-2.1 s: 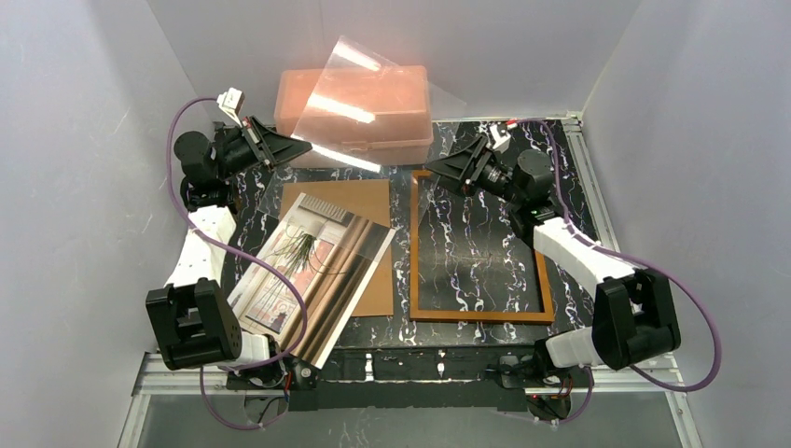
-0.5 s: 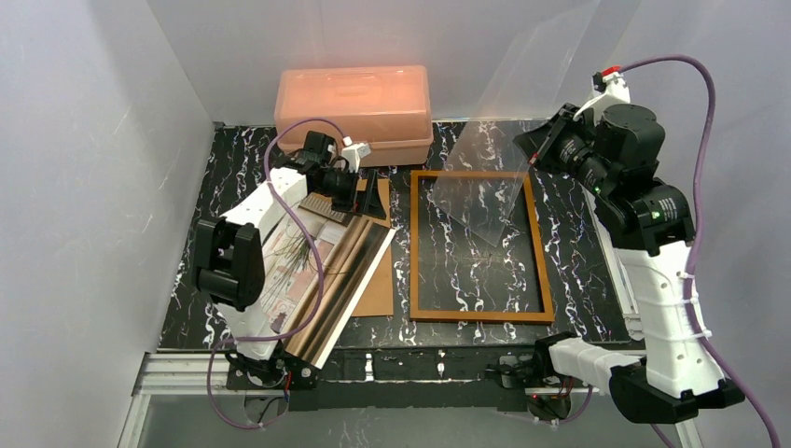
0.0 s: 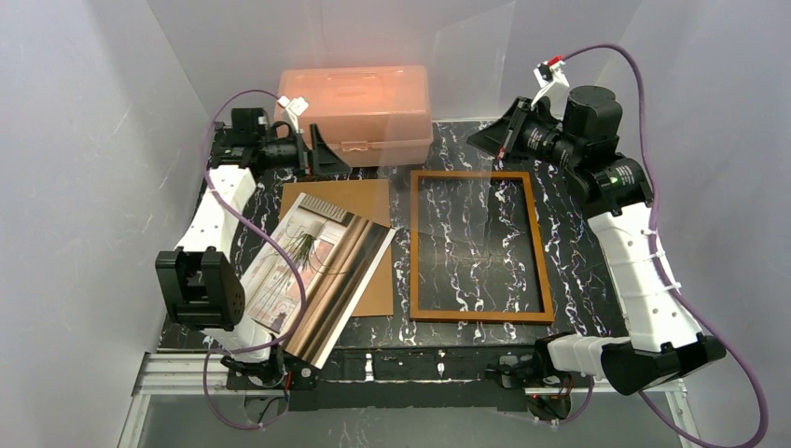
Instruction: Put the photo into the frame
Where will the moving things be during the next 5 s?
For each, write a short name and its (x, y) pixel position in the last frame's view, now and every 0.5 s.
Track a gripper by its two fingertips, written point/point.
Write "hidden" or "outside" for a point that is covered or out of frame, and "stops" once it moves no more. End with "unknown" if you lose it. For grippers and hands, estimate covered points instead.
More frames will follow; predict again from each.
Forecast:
clear plastic sheet: (442, 127) (401, 128) (392, 136) (386, 139) (381, 136) (319, 93) (283, 103) (277, 107) stops
wooden picture frame: (478, 245) (478, 245) (478, 245) (478, 245) (478, 245) (478, 245) (478, 245) (479, 245) (479, 245) (463, 235) (431, 217)
robot's left gripper: (338, 173)/(351, 168) (325, 170)/(328, 165) (324, 160)/(323, 159) (322, 157)/(322, 156) (321, 152)/(321, 152) (276, 102)/(276, 102) (259, 112)/(259, 112) (254, 122)/(254, 122) stops
robot's right gripper: (469, 138)/(469, 138) (443, 134)/(443, 134) (438, 143)/(438, 143) (437, 146)/(437, 146) (431, 154)/(438, 159) (443, 189)/(469, 197) (403, 242)/(430, 235) (410, 251)/(428, 245) (412, 252)/(421, 250) (404, 237)/(414, 235) (384, 203)/(393, 203)

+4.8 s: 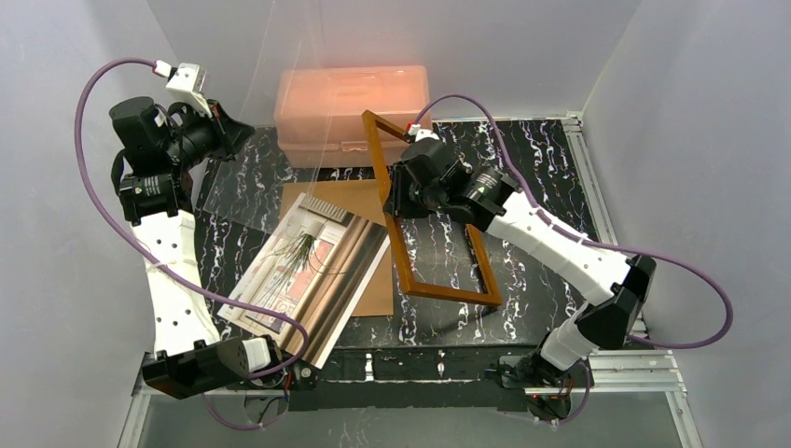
wooden picture frame: (431, 217) (431, 217) (394, 212) (425, 206) (451, 204) (457, 205) (465, 207) (479, 210) (492, 218) (480, 228) (474, 238)
robot's right gripper: (386, 208)/(396, 208) (397, 197)/(404, 201) (381, 179)/(384, 184) (422, 169)/(423, 175) (463, 171)/(464, 177) (476, 171)/(484, 188) (485, 173)/(494, 194) (488, 167)/(495, 190) (507, 199)/(524, 215) (522, 245)/(536, 251) (526, 259)/(537, 263)

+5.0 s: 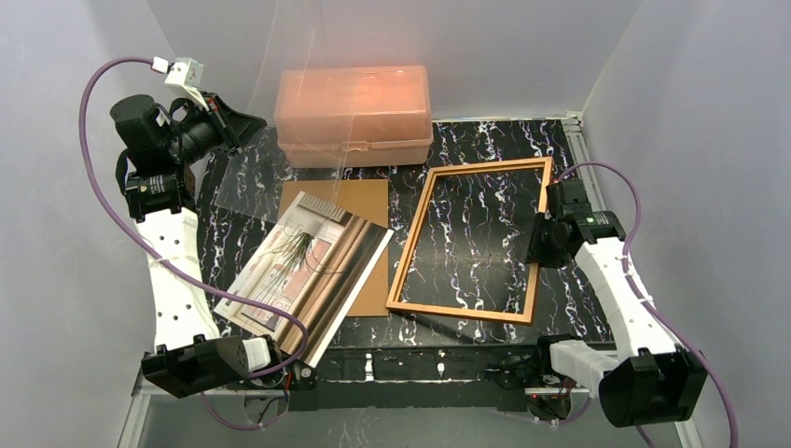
clear plastic sheet: (289, 105) (290, 106) (292, 108) (293, 109) (294, 111) (306, 116) (318, 120) (326, 122) (328, 125) (339, 138) (382, 170)
wooden picture frame: (473, 239) (465, 240) (467, 228) (456, 233) (444, 237) stops
photo print of a plant: (307, 276) (305, 276) (305, 276) (297, 277) (288, 277) stops
robot's left gripper: (264, 119)/(264, 119) (265, 119)/(265, 119) (265, 121)/(265, 121) (266, 123)/(266, 123) (266, 124)/(266, 124) (267, 124)/(267, 124) (292, 128)/(292, 128) (294, 126)/(294, 126) (293, 124)/(293, 124) (289, 127)/(289, 127) (297, 164)/(313, 167)
robot's right gripper: (526, 260)/(537, 264) (522, 262)/(532, 263) (525, 249)/(535, 248) (509, 252)/(518, 250) (505, 253)/(514, 251) (495, 260)/(514, 257) (439, 211)/(470, 213) (396, 177)/(407, 186) (378, 166)/(377, 175) (386, 165)/(385, 168) (414, 161)/(414, 161)

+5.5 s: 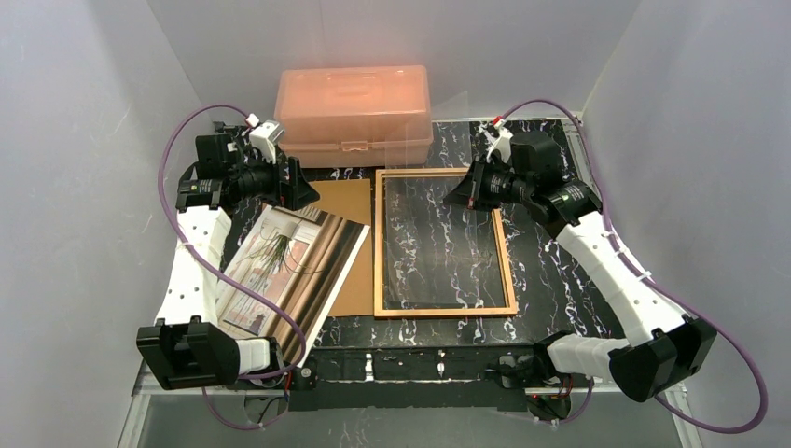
clear plastic sheet: (428, 204) (429, 211) (431, 217) (433, 223) (435, 224) stops
robot's left gripper: (295, 187)/(319, 193) (292, 189)/(317, 198) (293, 189)/(318, 198) (299, 191)/(323, 201) (321, 210)/(343, 221) (333, 218)/(352, 227) (337, 220)/(356, 230) (338, 221)/(358, 230) (344, 224)/(363, 231) (347, 228)/(366, 235) (348, 231)/(368, 238)
robot's right gripper: (444, 199)/(444, 199) (443, 205)/(443, 205) (444, 198)/(444, 198) (451, 214)/(451, 214) (454, 221)/(454, 221) (460, 222)/(460, 222) (466, 220)/(466, 220) stops

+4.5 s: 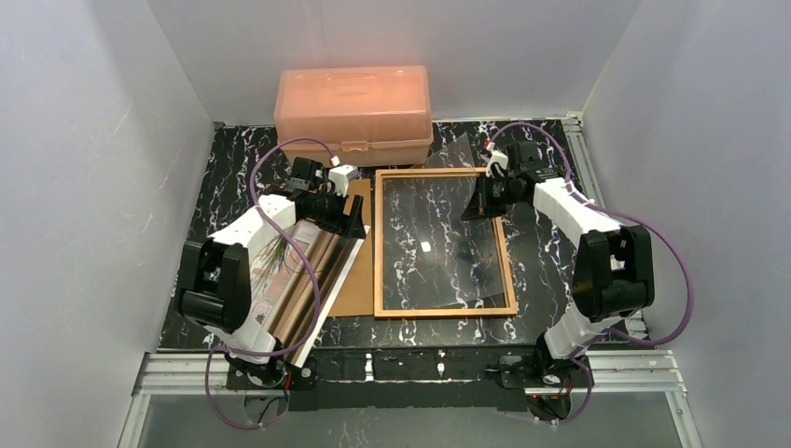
robot's left gripper: (347, 228)/(366, 235) (348, 231)/(369, 238) (347, 233)/(370, 237) (347, 234)/(373, 237) (348, 235)/(374, 239) (352, 239)/(371, 243) (359, 242)/(372, 243) (357, 240)/(373, 241) (357, 244)/(370, 246) stops
robot's right gripper: (463, 217)/(463, 217) (465, 215)/(465, 215) (465, 215)/(465, 215) (465, 214)/(465, 214) (467, 211)/(467, 211) (460, 216)/(460, 216) (460, 192)/(460, 192) (460, 200)/(460, 200) (459, 202)/(459, 202) stops

